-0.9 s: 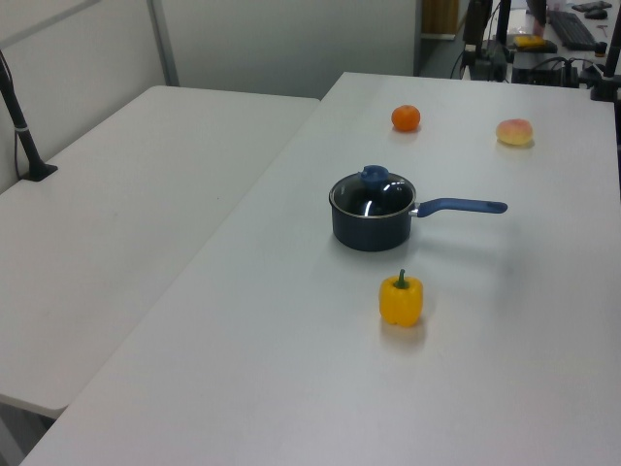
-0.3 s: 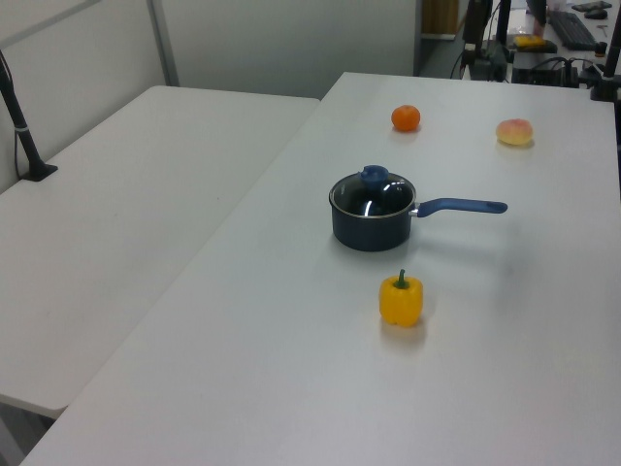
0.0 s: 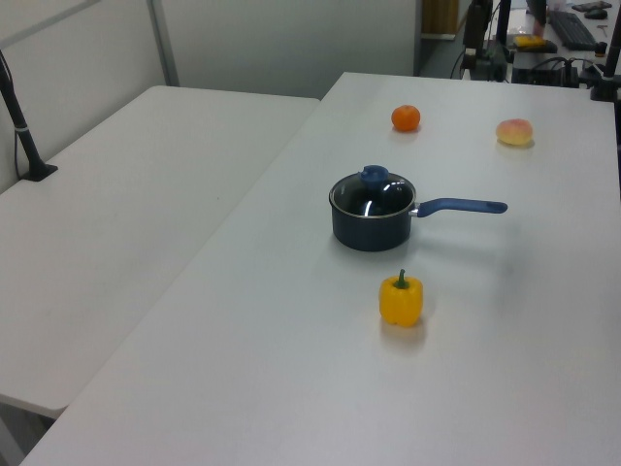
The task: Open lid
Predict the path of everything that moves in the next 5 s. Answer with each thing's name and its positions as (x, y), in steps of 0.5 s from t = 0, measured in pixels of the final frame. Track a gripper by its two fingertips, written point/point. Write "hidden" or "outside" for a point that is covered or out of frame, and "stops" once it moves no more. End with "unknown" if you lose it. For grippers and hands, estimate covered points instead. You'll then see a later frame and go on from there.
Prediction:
glass lid with blue knob: (373, 193) (373, 193) (373, 193) (373, 193) (372, 193) (371, 194) (370, 195) (370, 184) (412, 135) (479, 111) (528, 132)
gripper: (475, 54)/(467, 69) (447, 72)/(438, 89) (420, 103)/(407, 120) (398, 135)/(383, 153) (381, 160)/(361, 176) (376, 167)/(356, 184) (373, 172)/(359, 185) (373, 164)/(359, 177) (408, 113)/(396, 126) (473, 87)/(469, 101) (521, 111)/(523, 124)

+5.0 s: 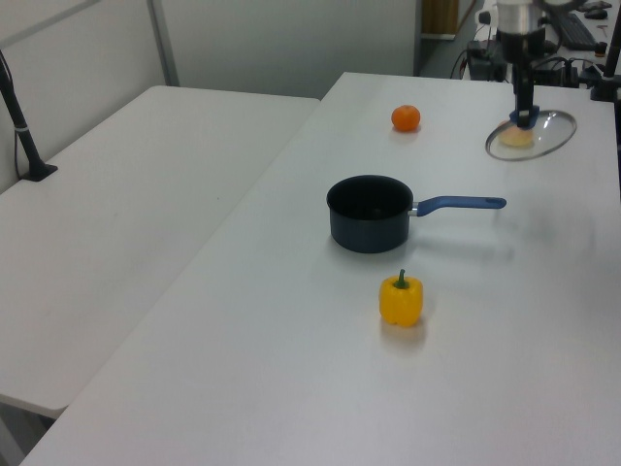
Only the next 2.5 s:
glass lid with blue knob: (531, 134) (509, 180) (496, 204) (494, 209) stops
gripper: (521, 114)/(523, 127) (504, 159)/(506, 175) (490, 185)/(491, 201) (494, 183)/(495, 203) (494, 120)/(489, 141) (495, 60)/(482, 72)

